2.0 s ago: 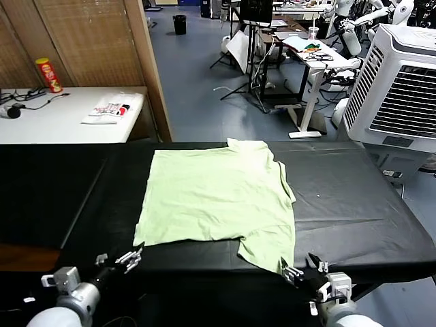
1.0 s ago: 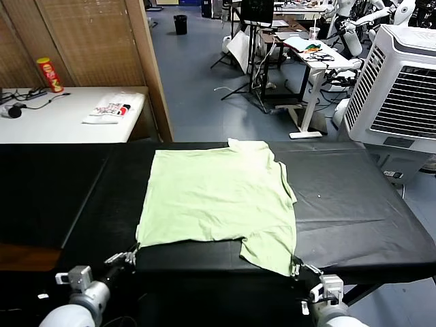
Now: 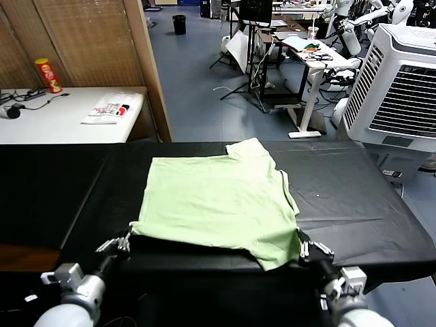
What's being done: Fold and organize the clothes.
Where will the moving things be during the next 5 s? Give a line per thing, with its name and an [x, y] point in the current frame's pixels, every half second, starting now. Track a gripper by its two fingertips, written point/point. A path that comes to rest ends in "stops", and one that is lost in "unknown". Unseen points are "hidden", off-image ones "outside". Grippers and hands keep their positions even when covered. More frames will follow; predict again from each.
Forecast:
light green shirt: [222, 202] [220, 193] [218, 185] [218, 185] [218, 185] [218, 191] [217, 204] [215, 221] stops
robot's left gripper: [133, 223]/[135, 223] [138, 200]/[140, 200] [140, 196]/[142, 196] [127, 205]/[150, 204] [134, 219]/[154, 217] [140, 222]/[142, 222] [131, 240]/[133, 240] [115, 261]/[131, 261] [108, 226]/[136, 226] [123, 184]/[146, 183] [132, 188]/[153, 186]
robot's right gripper: [297, 212]/[295, 212] [295, 188]/[293, 188] [289, 183]/[281, 184] [301, 200]/[278, 204] [288, 214]/[283, 215] [292, 221]/[290, 222] [300, 245]/[298, 246] [313, 250]/[289, 258] [317, 199]/[290, 205] [288, 161]/[267, 164] [269, 162]/[250, 165]

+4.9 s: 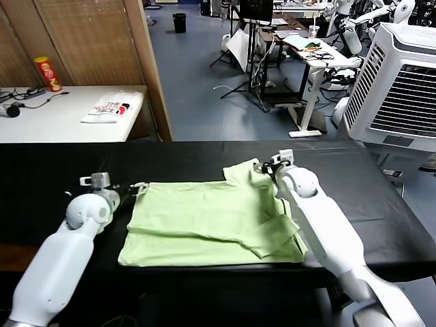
light green shirt: [215, 221] [215, 221] [215, 220] [213, 219] [213, 223] [215, 231] [215, 235] stops
robot's left gripper: [130, 187]/[152, 185] [137, 189]/[154, 187] [148, 185]/[150, 185] [138, 180]/[140, 180] [132, 190]/[134, 190] [128, 212]/[130, 212] [123, 223]/[125, 223] [126, 233]/[128, 233] [120, 228]/[142, 229] [125, 221]/[150, 220] [129, 225]/[146, 223]
robot's right gripper: [271, 160]/[251, 164] [260, 167]/[253, 168] [261, 161]/[259, 161] [271, 162]/[269, 162] [283, 185]/[282, 185] [281, 200]/[279, 201] [285, 213]/[284, 214] [287, 219]/[285, 220] [303, 204]/[280, 210] [288, 196]/[266, 199] [274, 197]/[262, 199]

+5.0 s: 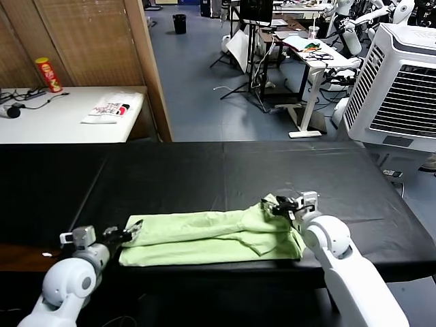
light green shirt: [215, 236] [212, 229] [209, 225] [209, 224] [210, 224] [199, 223] [169, 220] [157, 216] [177, 216] [182, 216] [180, 218]
robot's left gripper: [129, 225]/[146, 223] [134, 215]/[136, 215] [133, 203]/[137, 202] [116, 209]/[140, 206] [123, 225]/[144, 221] [136, 224]/[138, 224] [81, 211]/[84, 211] [109, 203]/[112, 203] [183, 201]/[186, 201] [199, 200]/[202, 200] [201, 201]/[219, 200]
robot's right gripper: [274, 197]/[262, 199] [274, 194]/[272, 194] [278, 191]/[266, 192] [291, 194]/[268, 197] [289, 192]/[266, 196] [288, 190]/[264, 194] [289, 190]/[265, 194] [289, 195]/[264, 198] [294, 198]/[270, 200] [290, 199]/[266, 201] [279, 197]/[255, 202]

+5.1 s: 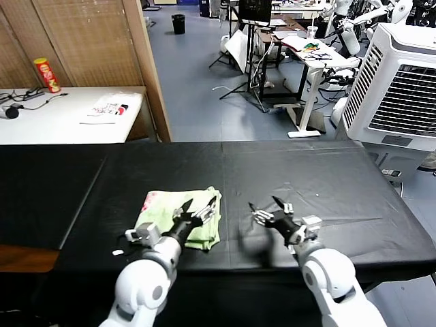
light green shirt: [180, 218] [180, 218] [180, 218] [180, 218] [177, 217] [146, 217] [120, 210] [97, 204] [146, 219] [156, 222] [163, 219]
robot's left gripper: [198, 200]/[220, 198] [146, 206]/[171, 204] [131, 211]/[152, 203] [137, 218]/[152, 207] [143, 212]/[145, 211] [114, 208]/[117, 207] [52, 188]/[56, 188] [97, 181]/[100, 182] [184, 197]/[194, 198] [172, 194]/[201, 199] [149, 201]/[178, 203]
robot's right gripper: [272, 197]/[249, 202] [228, 194]/[207, 204] [231, 185]/[208, 192] [240, 185]/[215, 193] [240, 188]/[215, 196] [253, 195]/[227, 202] [253, 199]/[227, 206] [261, 203]/[235, 210] [271, 210]/[246, 216] [239, 215]/[216, 220] [203, 217]/[189, 219]

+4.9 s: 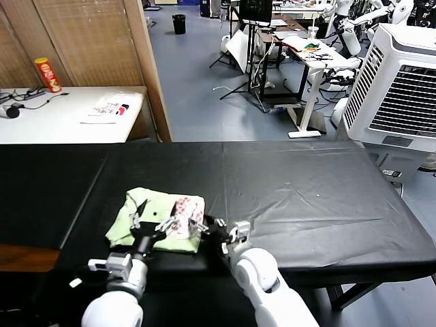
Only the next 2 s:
light green shirt: [157, 221] [187, 211] [191, 211] [194, 210] [197, 210]
robot's left gripper: [153, 200]/[182, 203] [135, 206]/[165, 206] [137, 212]/[166, 212] [117, 231]/[148, 229] [109, 260]/[141, 261]
robot's right gripper: [207, 216]/[189, 219] [215, 205]/[213, 205] [254, 201]/[236, 207] [280, 210]/[253, 219] [313, 248]/[282, 253]

